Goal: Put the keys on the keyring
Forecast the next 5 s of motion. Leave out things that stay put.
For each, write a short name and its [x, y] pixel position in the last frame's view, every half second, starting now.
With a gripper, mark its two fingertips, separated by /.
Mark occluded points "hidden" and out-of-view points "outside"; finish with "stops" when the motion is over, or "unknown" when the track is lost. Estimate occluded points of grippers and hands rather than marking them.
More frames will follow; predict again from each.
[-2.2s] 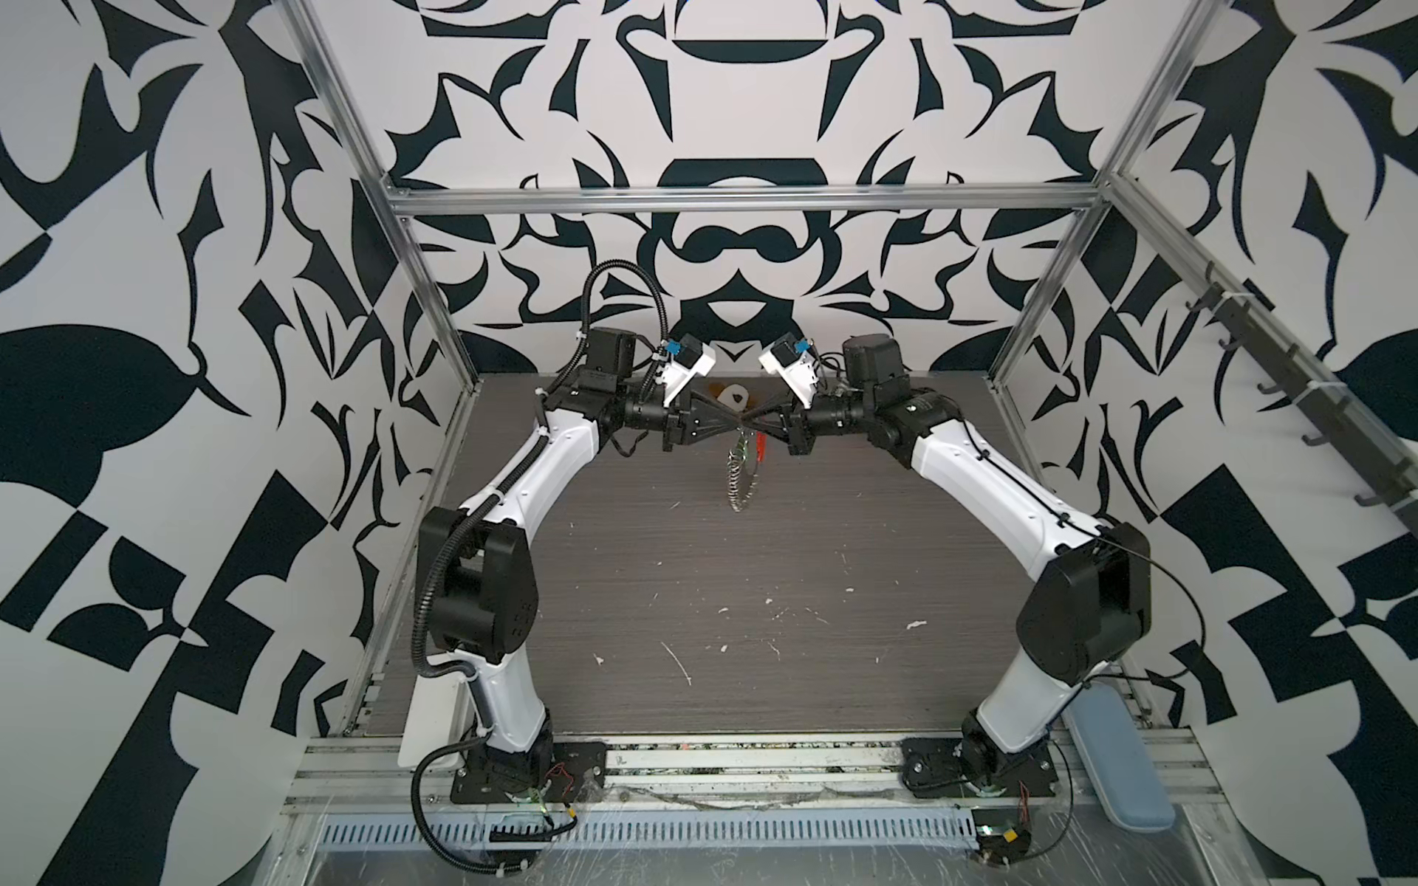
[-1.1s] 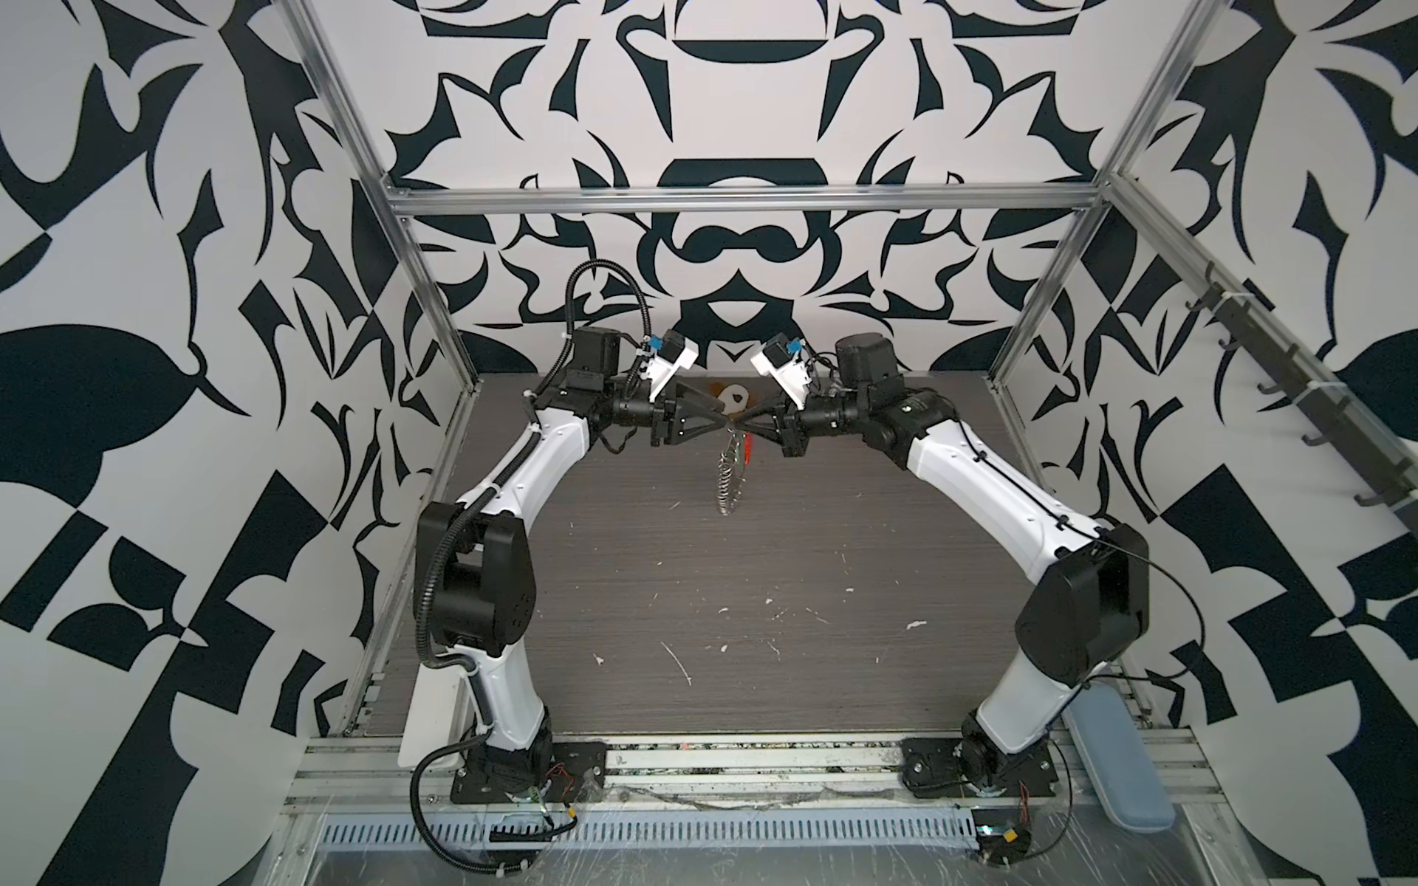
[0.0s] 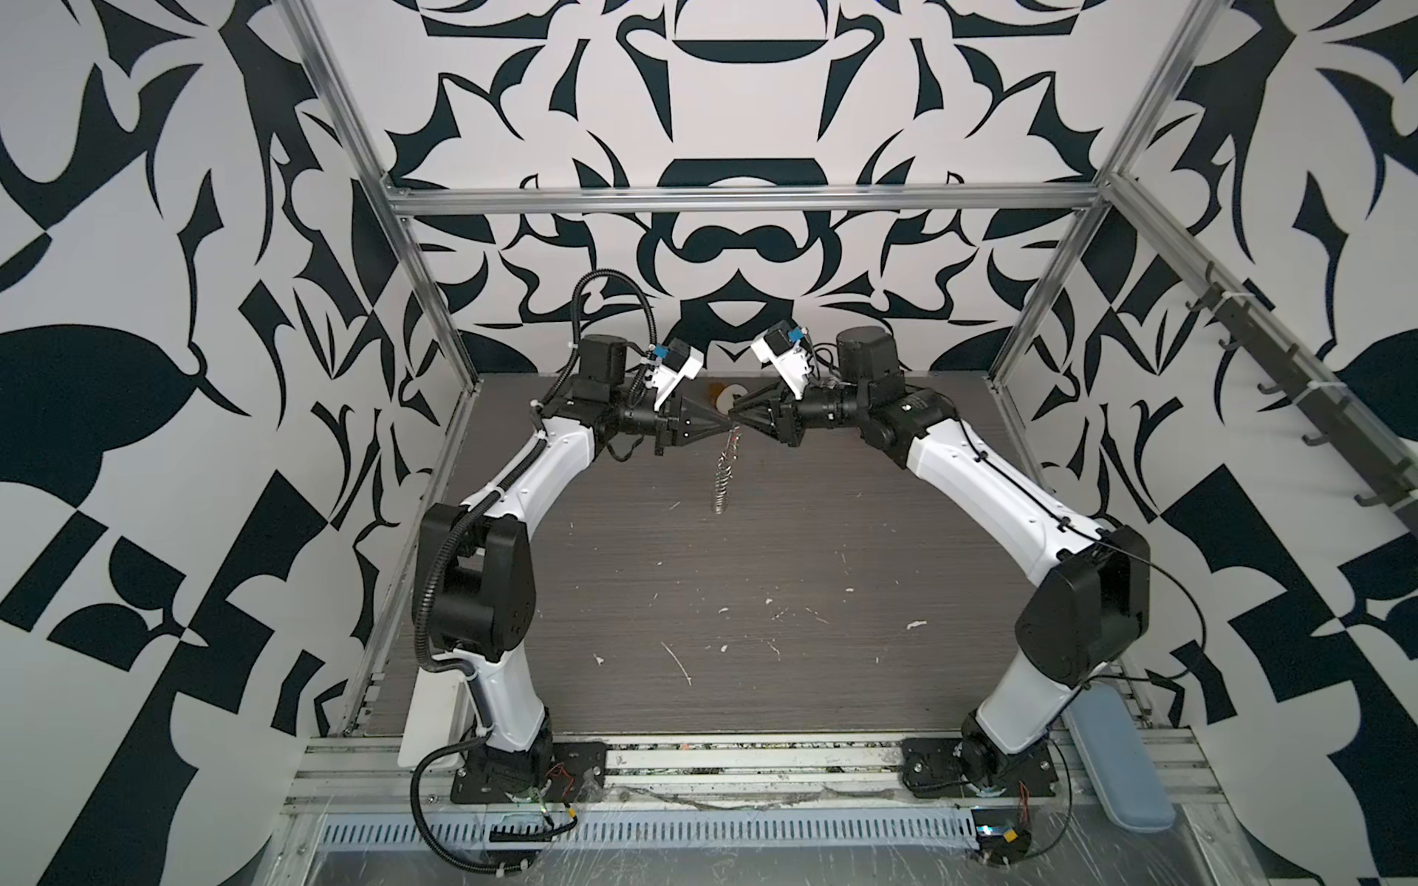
large metal keyring with red handle: [727, 463] [742, 403] [753, 419] [728, 392] [740, 399] [738, 405] [722, 388] [729, 372] [738, 410] [753, 399] [741, 404]
key with green tag: hidden [738, 388] [744, 385] [749, 381] [749, 374] [749, 377] [740, 379] [738, 372] [758, 361] [758, 381] [753, 376]
left gripper: [733, 421]/[733, 427] [729, 370]/[731, 377] [740, 363]/[742, 370] [738, 356]/[740, 365] [742, 352]/[744, 359] stops
right gripper: [731, 401]/[729, 414] [778, 374]/[778, 381] [762, 354]/[764, 363] [753, 352]/[753, 361] [751, 352]/[751, 359] [753, 350]/[753, 359] [747, 352]/[747, 361] [742, 370]/[742, 381] [767, 352]/[769, 361] [762, 341]/[762, 354] [751, 343]/[751, 354]

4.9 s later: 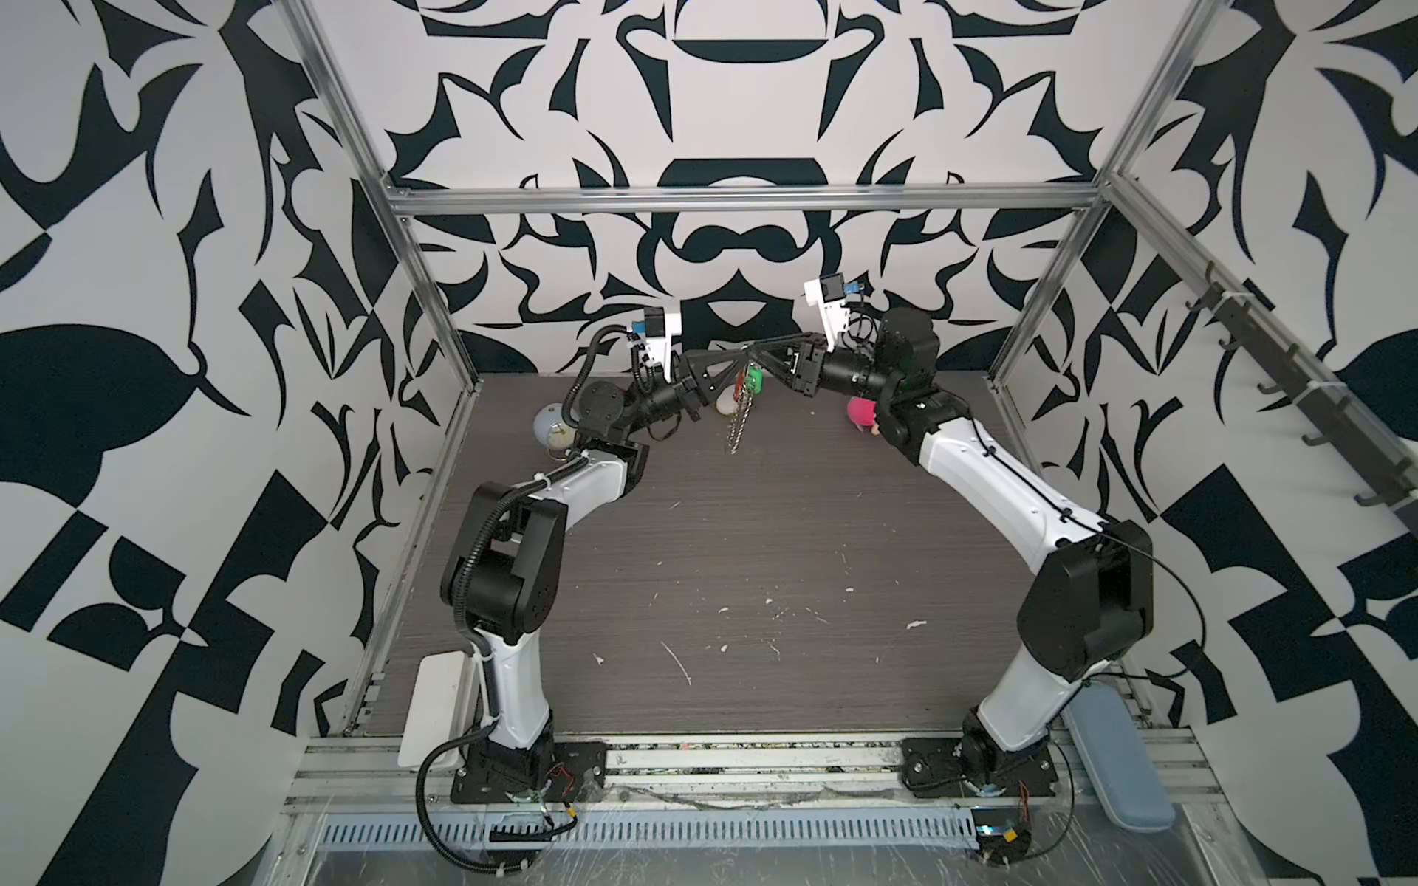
large metal keyring with red handle: [742, 401] [738, 412] [753, 390] [727, 434] [731, 439] [727, 436] [725, 428] [727, 416] [727, 404] [722, 396] [719, 388]
key with green tag: [753, 379] [753, 370] [762, 379] [742, 412] [747, 410] [742, 408] [738, 404] [736, 398] [734, 382] [729, 375] [729, 363]
left gripper: [747, 348]/[747, 357] [747, 348]/[744, 359] [718, 354]/[722, 368] [733, 377]/[731, 388] [729, 379]/[729, 388] [727, 379]/[727, 391] [726, 376]/[727, 387] [724, 369]/[727, 378] [722, 355]/[725, 364] [722, 349]/[724, 358] [722, 342]/[724, 351]
right gripper: [751, 343]/[751, 354] [749, 343]/[751, 354] [751, 343]/[751, 352] [729, 383]/[731, 392] [733, 383]/[733, 392] [729, 380]/[730, 389] [738, 375]/[739, 384] [756, 367]/[757, 378] [735, 353]/[741, 368] [722, 365]/[722, 375] [728, 361]/[729, 371]

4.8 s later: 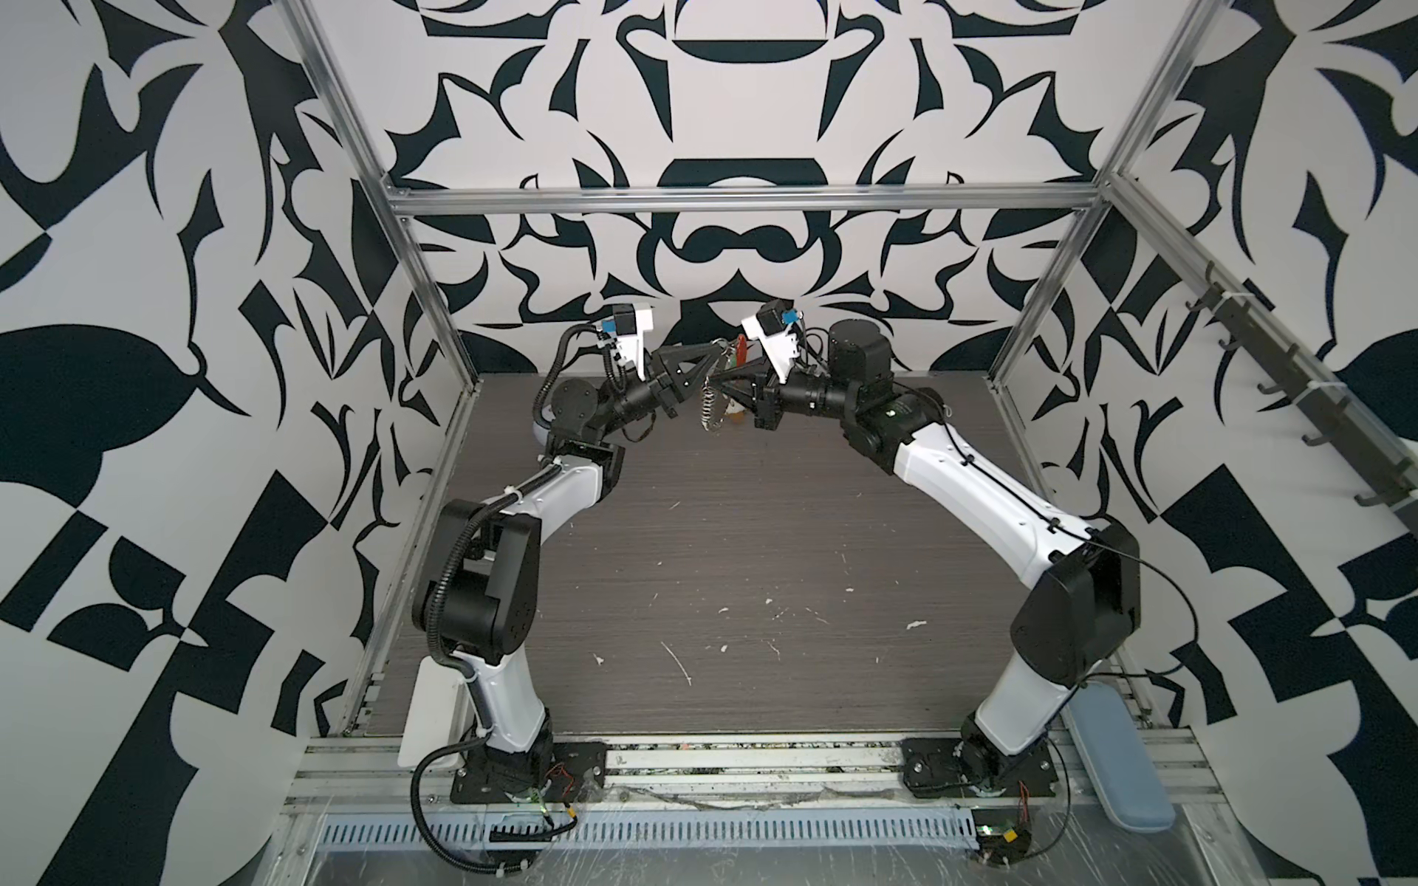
right gripper: [711, 374]/[713, 385] [760, 334]/[760, 343] [742, 341]/[743, 352] [726, 344]/[728, 358] [718, 341]/[719, 358] [721, 353]/[719, 368] [733, 357]/[732, 371] [731, 354]/[730, 365] [727, 358]/[724, 367] [739, 351]/[736, 358] [737, 364]/[736, 371]

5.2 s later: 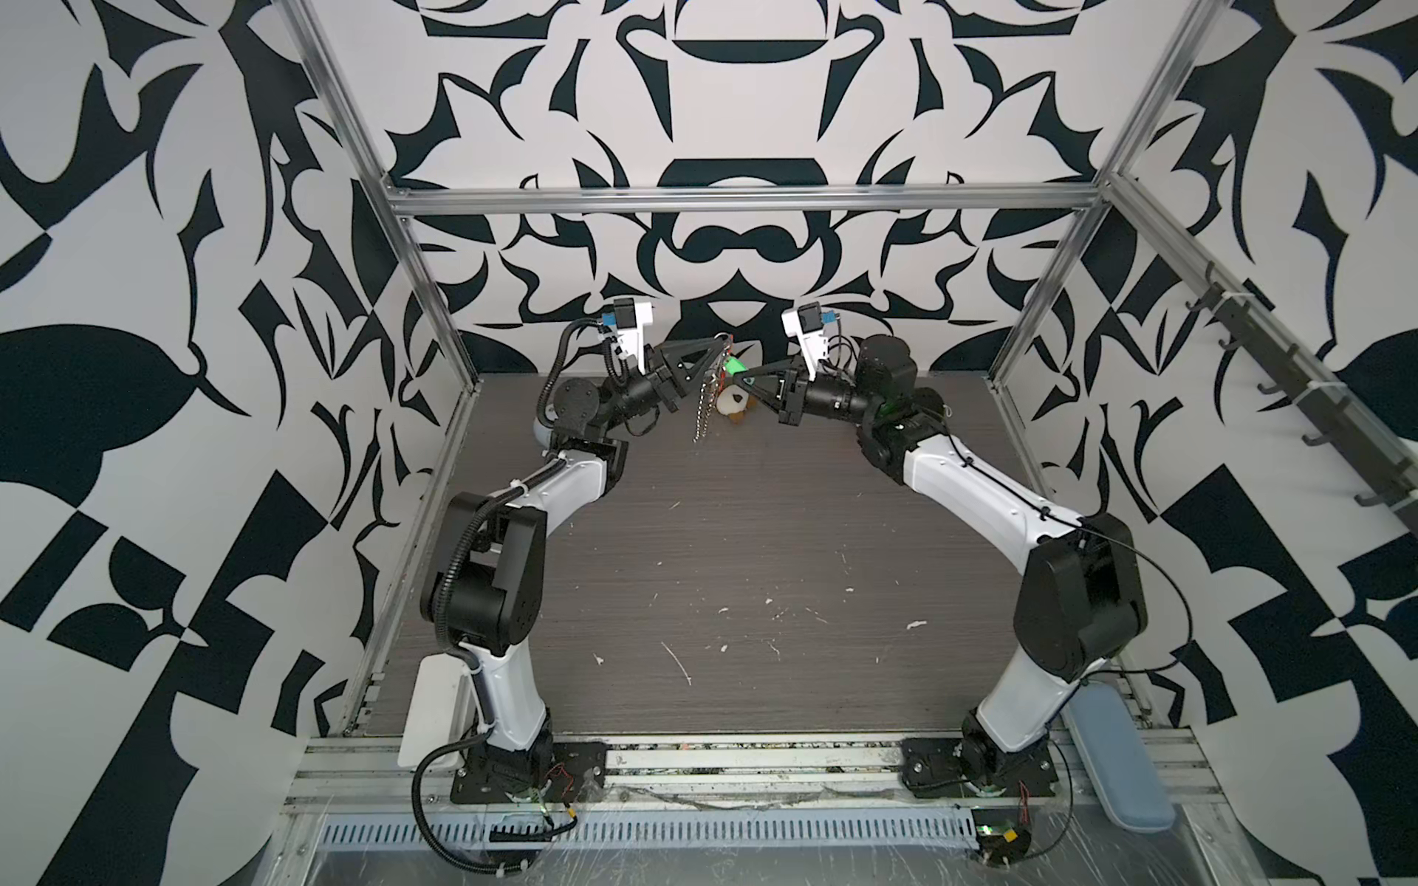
large metal keyring with red handle: [711, 388] [727, 416] [724, 446] [729, 461] [744, 473] stops
key with green tag: [733, 365] [749, 390] [748, 416] [747, 448] [773, 464] [808, 478] stops
left gripper: [724, 339]/[727, 348] [722, 383]/[724, 390] [726, 413]/[727, 419] [736, 434]/[736, 441] [768, 447]/[766, 458] [783, 462]/[775, 474] [727, 465]/[715, 472] [671, 468]/[654, 471] [622, 474]/[600, 474] [585, 489]/[561, 489] [558, 500]/[533, 500]
right gripper: [733, 372]/[733, 379] [751, 396]/[751, 403] [759, 418]/[759, 425] [788, 438]/[790, 446] [824, 444]/[824, 455] [865, 453]/[867, 465] [881, 470]/[889, 477] [898, 487]/[911, 490] [907, 502]/[925, 502] stops

